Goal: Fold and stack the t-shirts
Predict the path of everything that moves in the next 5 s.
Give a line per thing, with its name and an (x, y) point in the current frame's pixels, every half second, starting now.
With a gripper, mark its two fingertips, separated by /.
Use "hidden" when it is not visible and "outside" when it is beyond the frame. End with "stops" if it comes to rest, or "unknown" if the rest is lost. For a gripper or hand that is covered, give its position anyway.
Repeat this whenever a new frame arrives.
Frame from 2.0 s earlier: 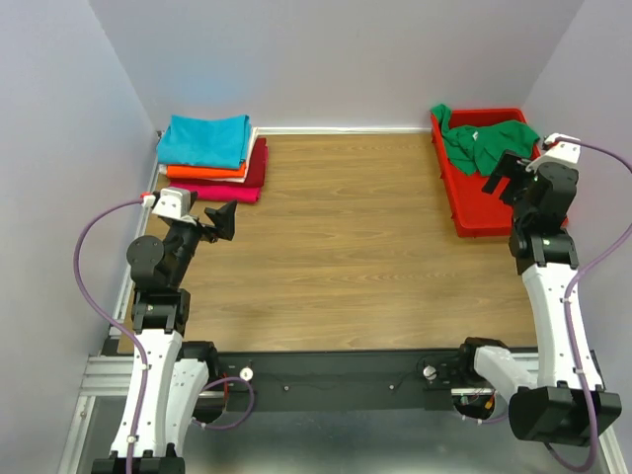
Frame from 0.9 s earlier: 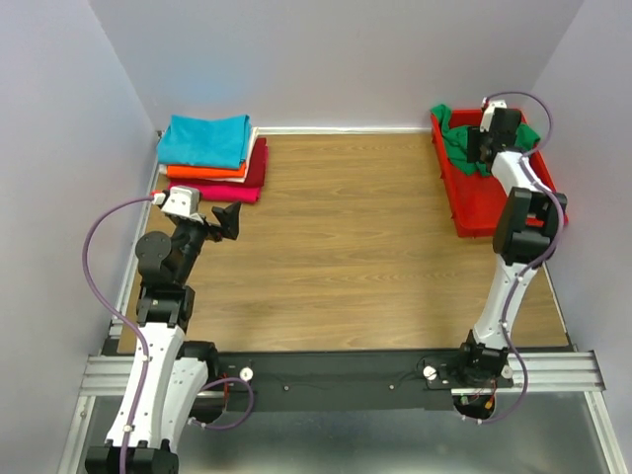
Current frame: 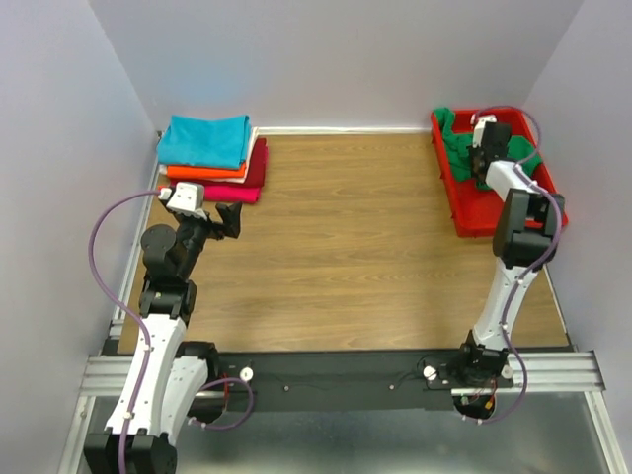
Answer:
green t-shirt: (485, 153) (476, 143) (429, 134) (354, 201) (335, 238) (339, 242) (342, 243) (342, 243) (345, 240) (353, 232) (356, 226)
robot's left gripper: (205, 193)/(239, 200) (205, 192)/(240, 199) (205, 191)/(240, 199) (206, 191)/(241, 200) (222, 192)/(255, 205) (256, 210)/(282, 225) (234, 200)/(265, 212) (232, 199)/(264, 211) (248, 209)/(276, 220) (279, 222)/(301, 233) (329, 198)/(344, 213)
robot's right gripper: (480, 170)/(480, 170) (503, 124)/(503, 124) (423, 52)/(423, 52) (396, 92)/(396, 92) (409, 191)/(428, 184) (375, 247)/(379, 223) (334, 263)/(338, 242) (339, 236)/(339, 236) (389, 173)/(389, 173) (404, 147)/(404, 147) (403, 139)/(403, 139)

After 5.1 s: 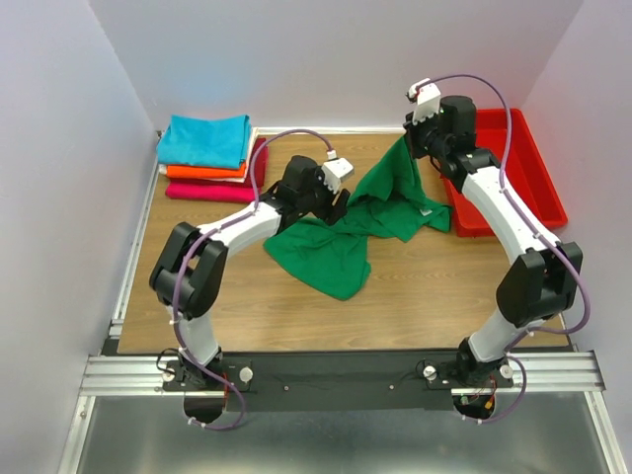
green t-shirt: (357, 225) (360, 217) (371, 196) (388, 170) (336, 265) (276, 305) (282, 296) (290, 284) (290, 283) (290, 283) (308, 267)
robot's left gripper: (332, 198)/(346, 212) (347, 206)/(347, 206) (330, 169)/(330, 169) (314, 139)/(314, 139) (272, 171)/(272, 171) (326, 232)/(326, 232) (330, 208)/(330, 208) (326, 199)/(326, 199) (319, 200)/(319, 200) (318, 202)/(318, 202) (309, 194)/(309, 194)
robot's right gripper: (404, 137)/(404, 137) (408, 130)/(408, 130) (429, 116)/(429, 116) (516, 74)/(516, 74) (599, 64)/(599, 64) (394, 233)/(398, 216) (361, 287)/(361, 264) (342, 265)/(342, 262) (347, 263)/(349, 246) (337, 263)/(337, 258) (377, 214)/(377, 214)

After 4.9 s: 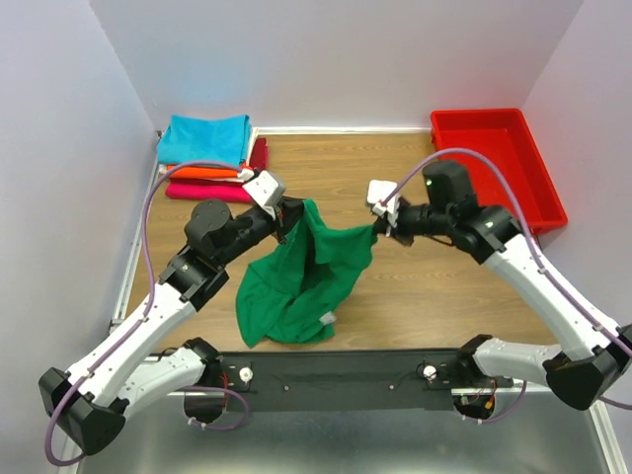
green t-shirt: (300, 278) (357, 196) (383, 247) (366, 268) (360, 276) (360, 276) (360, 276) (362, 276) stops
robot's left gripper: (310, 201)/(310, 201) (301, 166)/(301, 166) (323, 185)/(323, 185) (270, 175)/(292, 177) (259, 179)/(282, 188) (273, 221)/(293, 227) (285, 258)/(303, 263) (276, 275)/(293, 279) (283, 273)/(287, 274) (267, 248)/(267, 248) (274, 259)/(279, 259)
robot's right gripper: (370, 229)/(370, 229) (445, 132)/(445, 132) (462, 121)/(462, 121) (383, 181)/(406, 165) (399, 224)/(419, 200) (432, 293)/(442, 271) (439, 303)/(448, 288) (449, 294)/(453, 289) (455, 293)/(459, 288) (459, 290)/(461, 289) (460, 290)/(462, 288)

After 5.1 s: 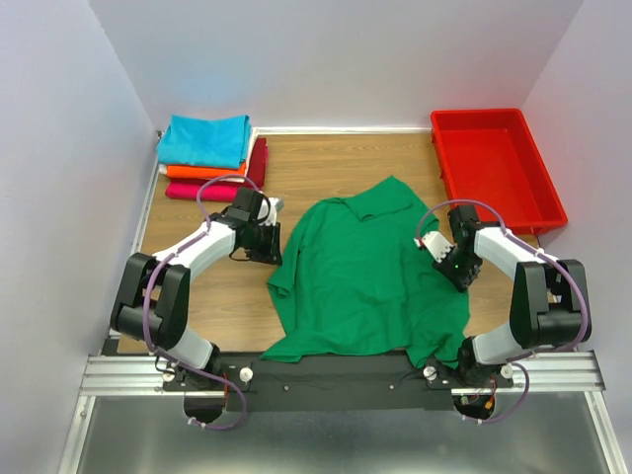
robot's left gripper: (277, 262)/(281, 262) (282, 272)/(282, 272) (279, 266)/(279, 266) (259, 232)/(259, 232) (250, 226)/(250, 226) (217, 201)/(243, 200) (227, 229)/(241, 226) (232, 234)/(243, 231) (237, 236)/(246, 234) (240, 236)/(240, 236) (237, 232)/(237, 232)
robot's right gripper: (460, 290)/(462, 288) (461, 290)/(462, 288) (461, 289)/(463, 288) (470, 286)/(472, 284) (475, 286)/(483, 277) (464, 273)/(477, 258) (430, 257)/(441, 244) (416, 259)/(425, 248) (416, 258)/(425, 247) (418, 257)/(427, 246) (416, 202)/(422, 198)

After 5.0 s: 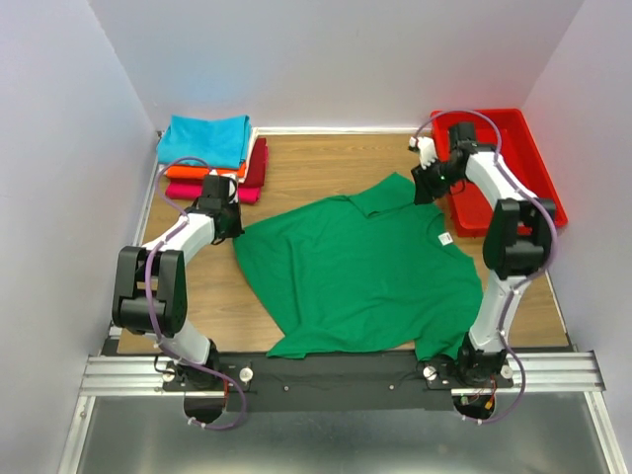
green t-shirt: (363, 273) (363, 273) (363, 273) (358, 258) (346, 226) (328, 152) (325, 175) (337, 212) (342, 230) (335, 243) (331, 251)
robot's left gripper: (237, 232)/(237, 232) (237, 232)/(237, 232) (237, 232)/(237, 232) (237, 232)/(237, 232) (230, 189)/(230, 189) (185, 107)/(185, 107) (147, 93)/(147, 93) (197, 135)/(197, 135) (218, 193)/(218, 193) (222, 198)/(222, 198) (212, 192)/(212, 192)
robot's right gripper: (416, 202)/(422, 197) (411, 196)/(417, 193) (409, 197)/(413, 195) (410, 200)/(410, 200) (411, 131)/(411, 131) (459, 35)/(459, 35) (542, 20)/(542, 20) (492, 18)/(492, 18) (397, 127)/(397, 127) (390, 139)/(390, 139) (399, 136)/(399, 136)

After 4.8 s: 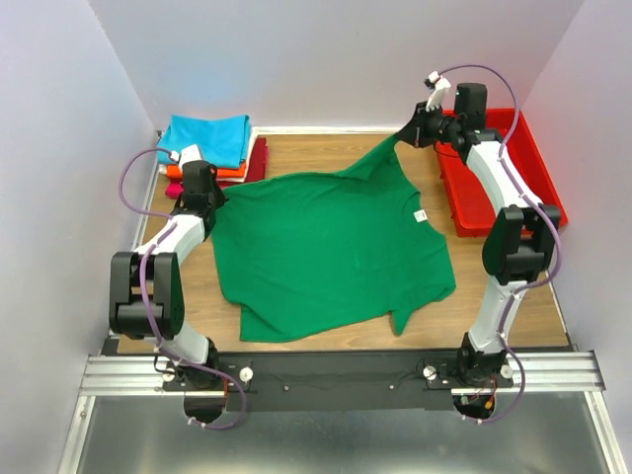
green t-shirt: (331, 250) (331, 253) (331, 255) (331, 258) (331, 262) stops
robot's left gripper: (215, 192)/(215, 192) (214, 202)/(214, 202) (213, 203)/(213, 203) (213, 213)/(213, 213) (215, 222)/(215, 222) (196, 206)/(215, 196) (195, 200)/(216, 195) (195, 202)/(217, 198) stops
robot's right gripper: (396, 136)/(396, 136) (398, 153)/(398, 153) (401, 163)/(401, 163) (401, 178)/(401, 178) (402, 182)/(402, 182) (404, 195)/(404, 195) (404, 202)/(404, 202) (406, 211)/(406, 211) (407, 238)/(421, 230) (372, 252)/(377, 244) (362, 249)/(368, 240)

